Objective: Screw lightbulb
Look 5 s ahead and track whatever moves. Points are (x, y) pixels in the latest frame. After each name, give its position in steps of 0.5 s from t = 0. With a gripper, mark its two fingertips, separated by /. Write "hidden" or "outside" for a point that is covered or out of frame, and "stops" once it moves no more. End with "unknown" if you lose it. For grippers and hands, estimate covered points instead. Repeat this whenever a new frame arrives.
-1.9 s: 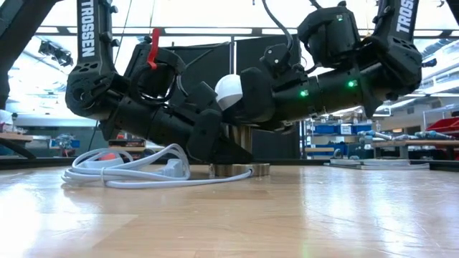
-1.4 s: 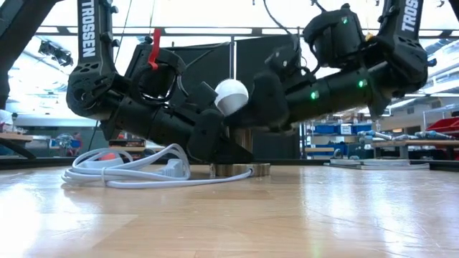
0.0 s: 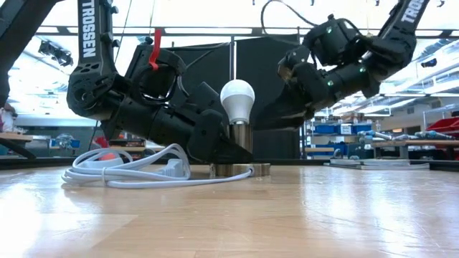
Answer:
robot's right gripper: (255, 117)/(254, 126) (240, 106)/(236, 119) (232, 96)/(227, 109) (231, 100)/(227, 109) (234, 107)/(232, 114) (234, 111)/(235, 114) (233, 116)/(240, 120) (234, 119)/(241, 122) (271, 109)/(269, 114) (277, 84)/(277, 84) (270, 100)/(270, 104)

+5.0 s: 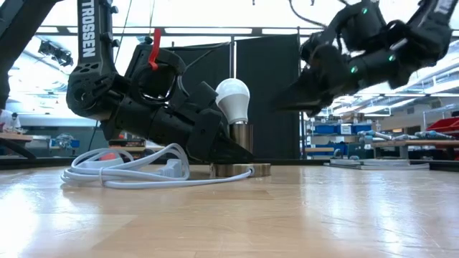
white lightbulb: (235, 105) (235, 104) (235, 104) (232, 105) (235, 105) (237, 106) (240, 107) (241, 106) (243, 104) stops
robot's left gripper: (246, 160)/(252, 160) (246, 159)/(254, 158) (243, 150)/(251, 149) (221, 136)/(227, 133) (229, 140)/(235, 138) (235, 140)/(243, 139) (245, 144)/(255, 145) (246, 143)/(252, 145) stops
robot's right gripper: (270, 100)/(270, 104) (259, 107)/(260, 116) (261, 98)/(261, 108) (262, 100)/(262, 109) (262, 98)/(262, 107) (263, 97)/(263, 105) (263, 99)/(263, 107) (269, 94)/(268, 104) (266, 95)/(263, 108) (258, 114)/(252, 125) (245, 98)/(231, 113)

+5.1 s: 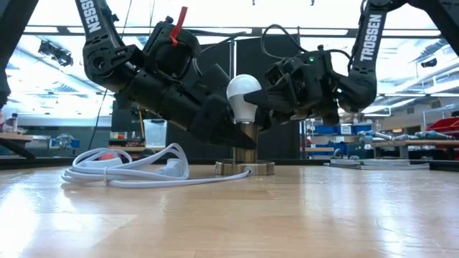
robot's right gripper: (245, 96)/(230, 111) (244, 96)/(228, 108) (236, 97)/(223, 107) (235, 98)/(226, 106) (228, 115)/(222, 118) (220, 121)/(219, 124) (216, 117)/(220, 121) (223, 116)/(221, 123) (228, 117)/(223, 124) (242, 118)/(235, 125) (251, 120)/(243, 129)

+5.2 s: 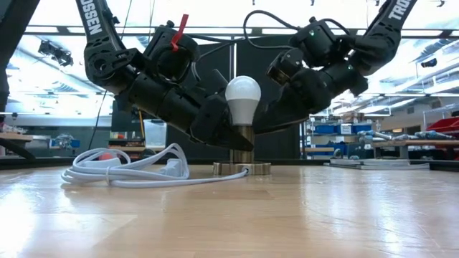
robot's right gripper: (254, 125)/(247, 132) (255, 113)/(249, 120) (254, 111)/(249, 118) (264, 115)/(256, 126) (258, 108)/(258, 115) (252, 110)/(249, 120) (262, 117)/(261, 124) (250, 109)/(251, 116) (266, 107)/(260, 120) (249, 112)/(250, 119) (251, 110)/(250, 121)

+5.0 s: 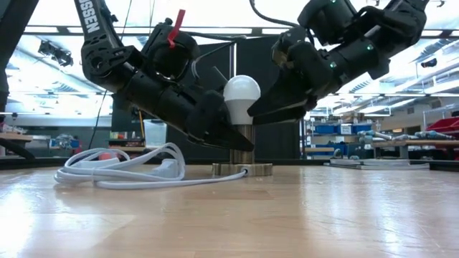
robot's right gripper: (251, 110)/(250, 121) (262, 112)/(261, 121) (249, 107)/(250, 116) (263, 112)/(261, 121) (246, 117)/(248, 123) (246, 113)/(242, 120) (252, 117)/(247, 125) (271, 107)/(260, 118) (252, 105)/(250, 112) (263, 101)/(255, 113) (253, 111)/(253, 118)

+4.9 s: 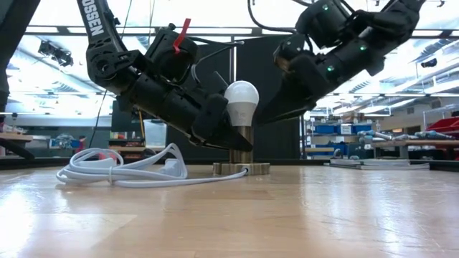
coiled white power cord: (133, 168) (132, 168) (133, 168) (133, 168) (133, 168) (131, 168) (133, 168) (131, 168) (130, 168) (127, 169) (124, 169)
robot's right gripper: (258, 119)/(259, 124) (253, 103)/(251, 112) (260, 119)/(260, 125) (255, 105)/(253, 115) (253, 113)/(254, 120) (253, 112)/(249, 121) (264, 111)/(259, 119) (243, 117)/(240, 124) (248, 105)/(238, 112) (250, 116)/(233, 126) (257, 99)/(233, 109)

